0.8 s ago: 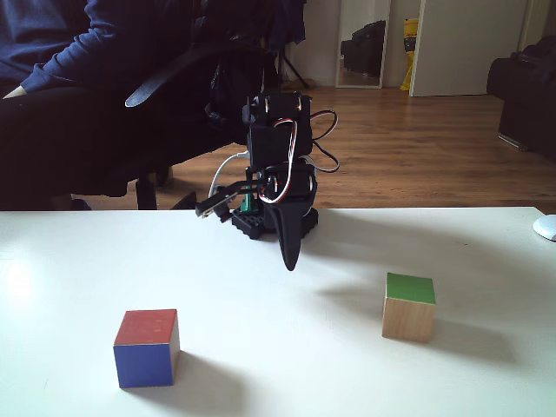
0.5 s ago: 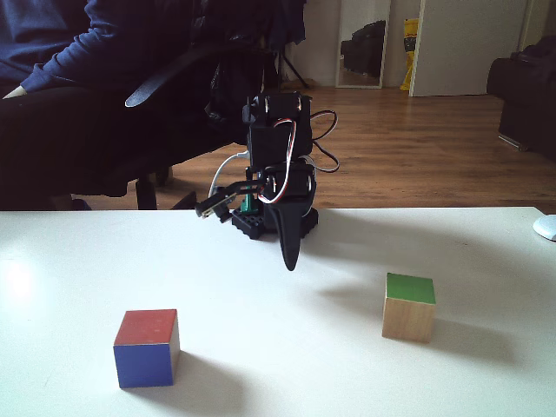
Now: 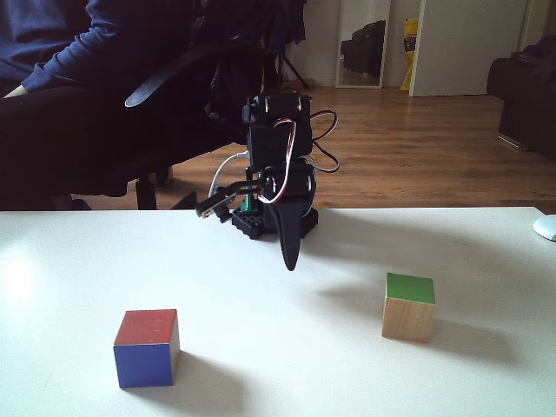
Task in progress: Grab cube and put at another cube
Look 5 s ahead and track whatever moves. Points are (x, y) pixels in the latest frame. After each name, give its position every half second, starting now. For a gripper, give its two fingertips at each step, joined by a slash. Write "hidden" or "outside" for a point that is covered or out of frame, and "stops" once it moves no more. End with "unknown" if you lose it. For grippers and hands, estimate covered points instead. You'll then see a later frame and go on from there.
green-topped wooden cube: (409, 308) (409, 308) (409, 308) (409, 308) (409, 308) (409, 308) (409, 308) (411, 307) (400, 300) (367, 282) (334, 265)
gripper: (292, 269)/(292, 269) (298, 240)/(297, 238) (344, 241)/(344, 246) (368, 257)/(363, 278) (395, 244)/(398, 266) (405, 272)/(407, 306) (400, 301)/(396, 339) (401, 306)/(398, 334) (405, 299)/(403, 322) (390, 274)/(384, 292) (342, 265)/(326, 278)

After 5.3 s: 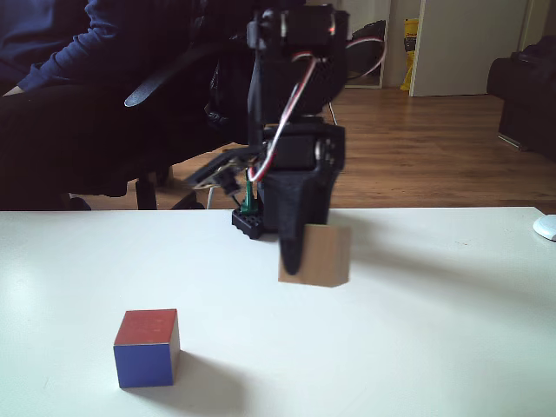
green-topped wooden cube: (314, 255) (246, 253) (178, 252) (141, 277) (135, 294) (141, 292) (141, 294) (141, 297) stops
gripper: (315, 264)/(296, 275) (248, 270)/(218, 280) (185, 263)/(149, 270) (150, 284)/(109, 296) (145, 299)/(103, 313) (149, 296)/(108, 312) (157, 284)/(97, 306) (204, 242)/(150, 261) (307, 241)/(305, 234) (295, 267)/(297, 258) (285, 268)/(285, 268)

